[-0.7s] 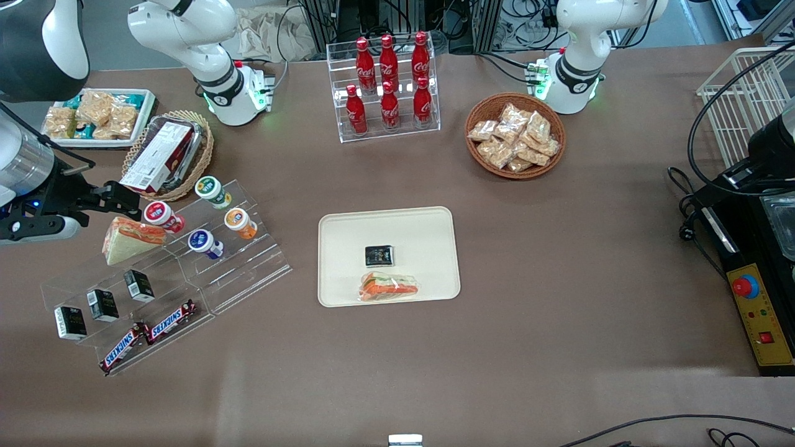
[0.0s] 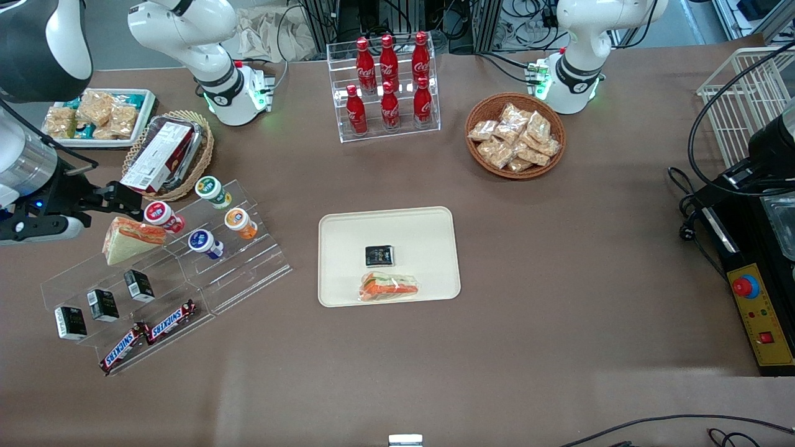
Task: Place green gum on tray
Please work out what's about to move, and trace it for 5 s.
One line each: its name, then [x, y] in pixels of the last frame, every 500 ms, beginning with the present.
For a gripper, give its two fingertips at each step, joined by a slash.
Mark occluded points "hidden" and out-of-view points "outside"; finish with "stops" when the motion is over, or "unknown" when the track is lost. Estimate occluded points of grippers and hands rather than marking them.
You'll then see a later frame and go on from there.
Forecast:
green-lidded gum bottle: [212, 191] [212, 191] [212, 191] [212, 191] [212, 191] [212, 191] [212, 191] [212, 193] [212, 196] [243, 197] [278, 197]
gripper: [93, 222]/[141, 216] [121, 211]/[166, 203] [150, 202]/[191, 189] [175, 201]/[213, 188] [187, 196]/[222, 181] [194, 197]/[227, 181] [194, 197]/[227, 182] [202, 196]/[222, 186] [200, 198]/[220, 188] [207, 193]/[229, 183] [263, 192]/[286, 186]

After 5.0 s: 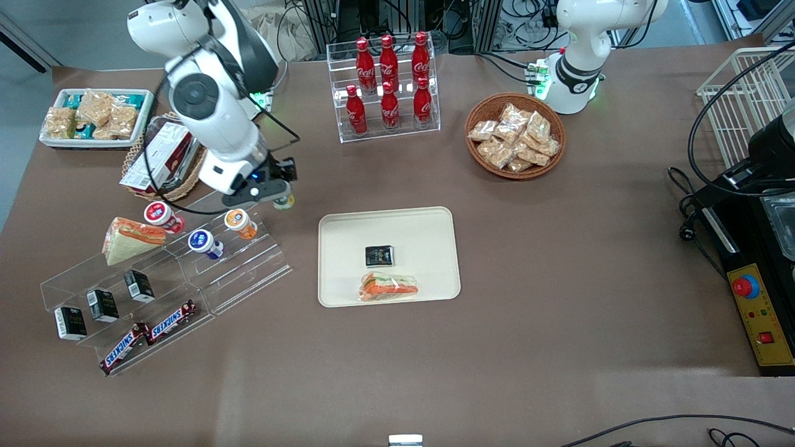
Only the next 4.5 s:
green-lidded gum bottle: [281, 197] [311, 208] [339, 219] [335, 225] stops
gripper: [267, 194]/[290, 187] [305, 211]/[326, 207] [329, 215]/[349, 214] [326, 221]/[346, 220] [323, 229]/[342, 227] [321, 229]/[345, 228] [313, 235]/[346, 232] [262, 224]/[302, 219] [158, 220]/[204, 213] [79, 221]/[126, 218]

